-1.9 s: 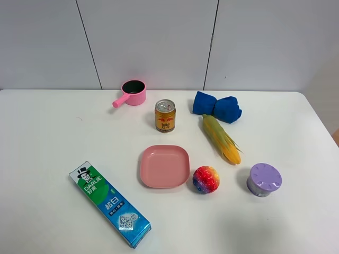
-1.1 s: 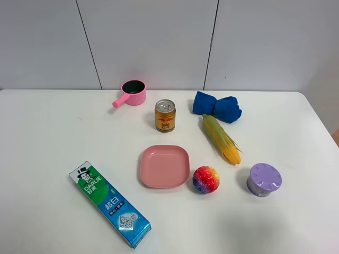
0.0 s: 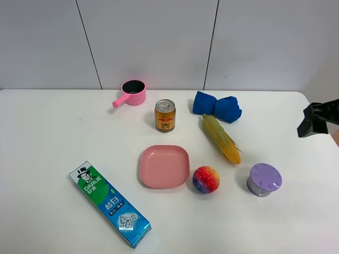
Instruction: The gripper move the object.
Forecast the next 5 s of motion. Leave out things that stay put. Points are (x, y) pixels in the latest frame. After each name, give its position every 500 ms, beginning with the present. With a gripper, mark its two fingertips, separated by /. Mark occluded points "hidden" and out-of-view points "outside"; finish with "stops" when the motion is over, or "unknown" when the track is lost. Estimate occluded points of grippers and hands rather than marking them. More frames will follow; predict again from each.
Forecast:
purple lidded round container: (264, 180) (264, 180) (264, 180) (264, 180) (264, 180) (264, 180) (264, 179) (271, 168) (245, 147) (186, 115) (135, 93)
black robot gripper: (300, 136)/(338, 137) (277, 144)/(313, 145) (268, 157)/(303, 155) (259, 170)/(294, 164) (253, 176)/(287, 168) (251, 182)/(282, 174) (250, 187)/(276, 179) (255, 175)/(283, 168) (230, 153)/(258, 146) (171, 122)/(198, 112) (121, 101)/(146, 89)

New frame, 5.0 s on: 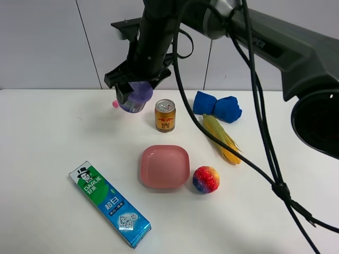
purple lidded round container: (135, 96) (124, 125) (124, 133) (124, 146) (124, 149) (123, 148) (123, 148) (125, 145) stops
black robot gripper: (121, 104)/(146, 92) (112, 134)/(135, 121) (113, 143)/(134, 129) (115, 155)/(134, 141) (115, 158)/(133, 144) (114, 158)/(134, 142) (113, 158)/(135, 141) (106, 129)/(136, 109) (95, 95)/(131, 75) outside outside

